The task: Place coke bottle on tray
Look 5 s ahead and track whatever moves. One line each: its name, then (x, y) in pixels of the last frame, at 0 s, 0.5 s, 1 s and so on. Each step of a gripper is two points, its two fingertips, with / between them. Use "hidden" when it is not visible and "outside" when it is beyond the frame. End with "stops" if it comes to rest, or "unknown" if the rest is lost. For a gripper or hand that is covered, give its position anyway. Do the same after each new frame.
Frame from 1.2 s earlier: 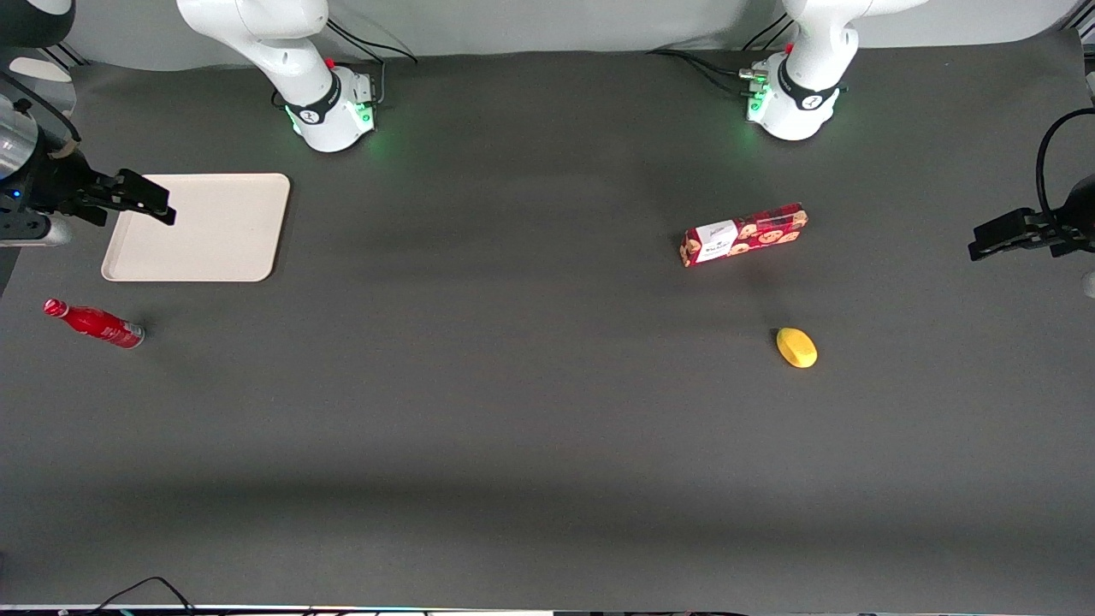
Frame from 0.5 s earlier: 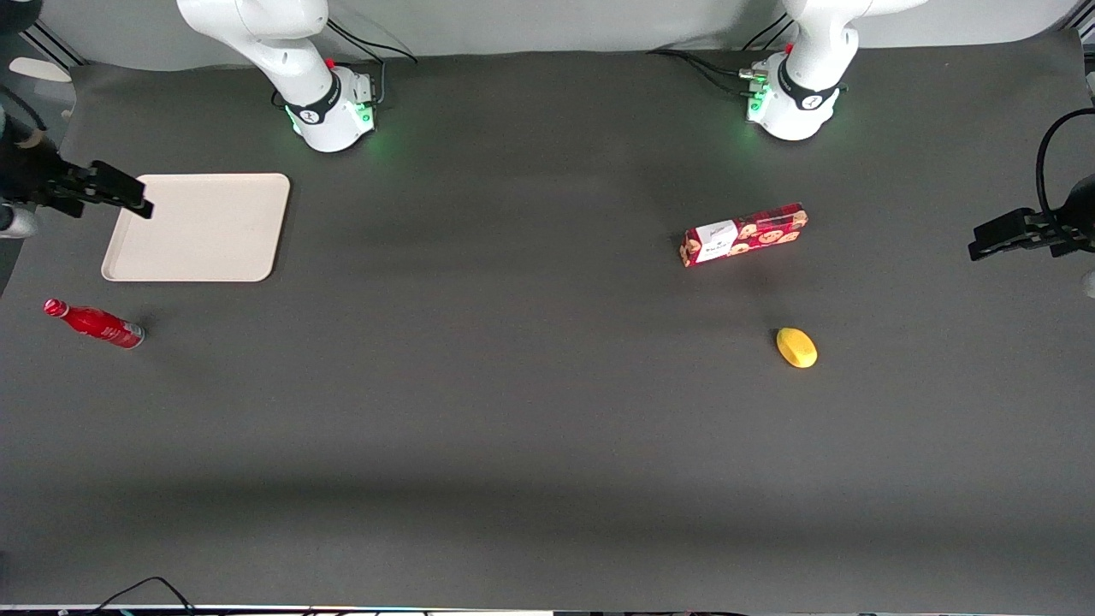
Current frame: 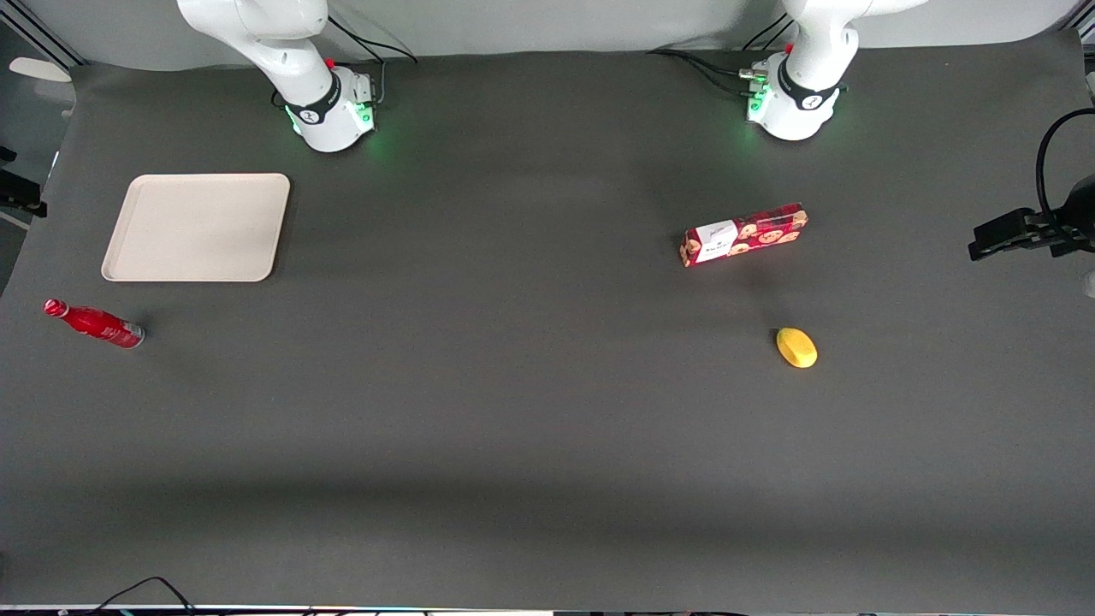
red coke bottle: (98, 325) (98, 325) (98, 325) (98, 325) (98, 325) (97, 325) (96, 325) (99, 325) (61, 282) (33, 218) (54, 197)
gripper: outside/(45, 214) outside/(24, 256) (5, 309)/(60, 286) (17, 314)/(67, 288) (34, 320)/(80, 295) (39, 321)/(73, 302) (51, 317)/(67, 308) (51, 317)/(67, 308) (3, 280)/(21, 270) outside outside

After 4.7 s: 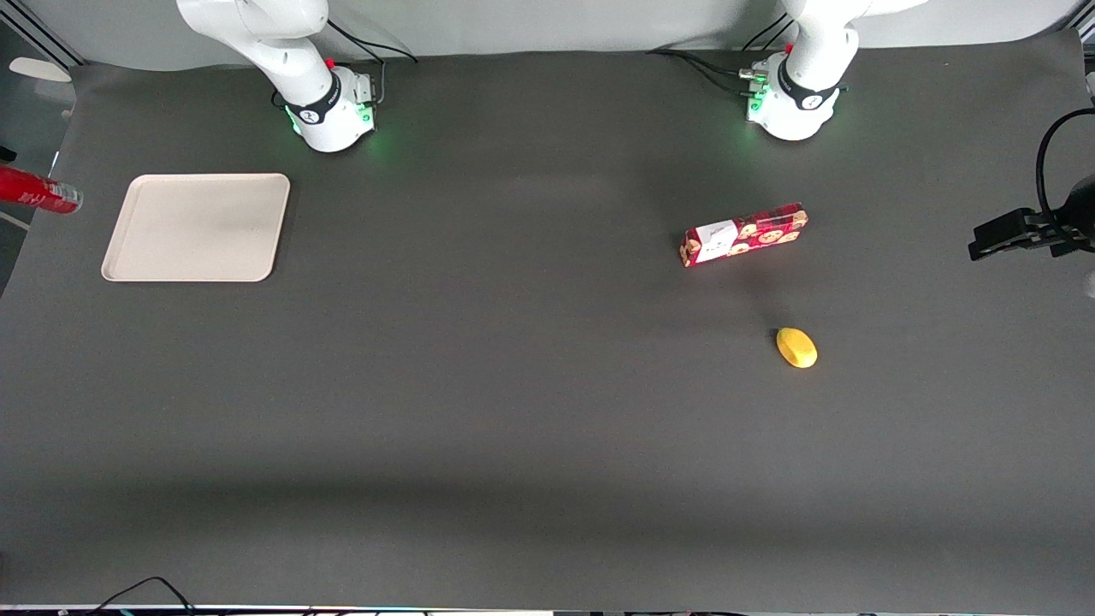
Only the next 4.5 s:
red coke bottle: (26, 188) (71, 202) (95, 210) (107, 214) (113, 216) (118, 218) stops
gripper: outside (13, 193)/(30, 186) (48, 199)/(64, 194) (61, 202)/(76, 198) (69, 204)/(84, 200) (55, 207)/(94, 196) outside/(52, 189) (39, 211)/(108, 204) (81, 237)/(151, 235) (96, 240)/(162, 237)

